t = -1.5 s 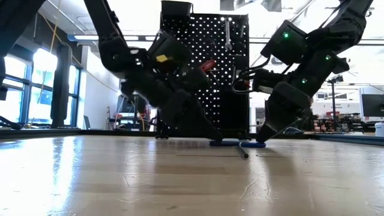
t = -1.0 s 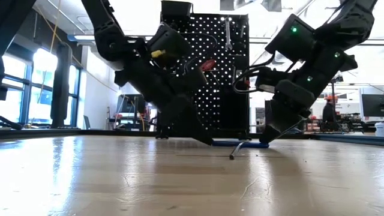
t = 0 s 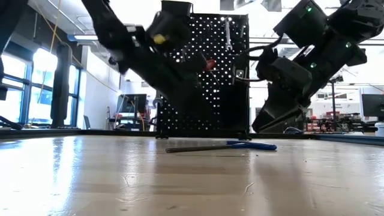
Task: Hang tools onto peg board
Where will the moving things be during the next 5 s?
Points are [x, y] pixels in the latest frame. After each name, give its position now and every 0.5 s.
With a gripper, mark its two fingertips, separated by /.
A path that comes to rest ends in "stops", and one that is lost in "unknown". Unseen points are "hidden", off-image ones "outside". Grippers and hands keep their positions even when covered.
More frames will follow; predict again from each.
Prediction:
blue T-handle hex key: [230, 147] [231, 147] [233, 147] [234, 148] [236, 147] [239, 147] [240, 146] [236, 146] [232, 146] [226, 142] [221, 137]
robot's left gripper: [219, 111]/[221, 112] [204, 135]/[204, 137] [206, 129]/[207, 129] [212, 130]/[213, 130] [210, 135]/[212, 136] [208, 149]/[208, 149] [203, 152]/[203, 152] [202, 152]/[202, 152] [203, 152]/[203, 152] [212, 145]/[212, 145] [221, 135]/[221, 135]
robot's right gripper: [254, 129]/[255, 131] [255, 121]/[256, 122] [258, 123]/[258, 125] [260, 127]/[261, 130] [259, 127]/[260, 131] [268, 131]/[269, 137] [272, 133]/[275, 139] [254, 147]/[258, 153] [246, 134]/[249, 142] [250, 116]/[252, 127] [251, 114]/[249, 124]

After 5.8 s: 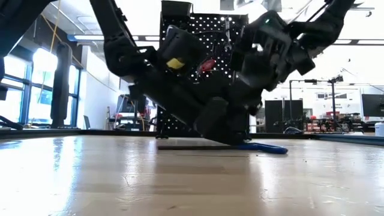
blue T-handle hex key: [230, 148] [232, 148] [232, 148] [232, 148] [233, 148] [233, 148] [236, 148] [246, 149] stops
robot's left gripper: [241, 143]/[242, 143] [238, 141]/[239, 141] [186, 119]/[184, 118] [176, 137]/[174, 138] [179, 121]/[178, 121] [170, 130]/[169, 130] [172, 132]/[171, 132] [175, 150]/[174, 150] stops
robot's right gripper: [227, 90]/[225, 99] [258, 110]/[259, 118] [283, 124]/[285, 130] [283, 129]/[287, 135] [281, 128]/[285, 134] [281, 128]/[284, 134] [280, 128]/[284, 134] [278, 144]/[285, 150] [246, 148]/[255, 160] [280, 131]/[289, 139] [292, 131]/[304, 142]

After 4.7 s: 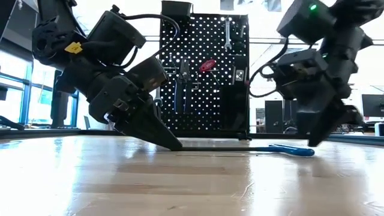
blue T-handle hex key: [251, 149] [248, 148] [249, 127] [250, 120] [254, 100] hidden [242, 23] [241, 27] [237, 36] [233, 44] [228, 56]
robot's left gripper: [173, 153]/[173, 153] [174, 151]/[174, 151] [177, 149]/[177, 149] [176, 149]/[176, 149] [180, 122]/[179, 122] [177, 92]/[177, 92] [176, 93]/[175, 92] [173, 96]/[172, 96] stops
robot's right gripper: [298, 136]/[308, 145] [290, 148]/[303, 157] [250, 146]/[262, 158] [249, 137]/[250, 139] [262, 105]/[262, 105] [263, 46]/[263, 46] [241, 40]/[241, 40] [234, 41]/[234, 41] [230, 51]/[230, 51] [227, 53]/[227, 53] [231, 68]/[231, 68]

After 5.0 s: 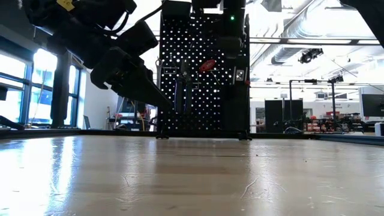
blue T-handle hex key: [228, 56] [228, 60] [225, 68] [222, 77] stops
robot's left gripper: [173, 96]/[172, 96] [173, 97]/[172, 97] [171, 98]/[170, 98] [171, 99]/[170, 99] [171, 99]/[170, 99] [151, 56]/[151, 54] [124, 46]/[122, 42] [123, 44]/[121, 40] [125, 46]/[123, 42] [125, 47]/[125, 43] [118, 49]/[117, 46]
robot's right gripper: [231, 68]/[231, 68] [232, 68]/[232, 68] [232, 69]/[233, 67] [233, 65]/[234, 63] [235, 26]/[236, 25] outside outside outside/[317, 5] [290, 11]/[287, 17] [278, 41]/[277, 44] [291, 41]/[290, 44]

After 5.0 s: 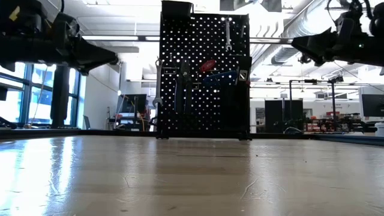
robot's left gripper: [118, 49]/[117, 46] [107, 51]/[106, 49] stops
robot's right gripper: [291, 41]/[290, 44] [302, 36]/[300, 40] [298, 49]/[297, 53] [298, 53]/[296, 57] stops

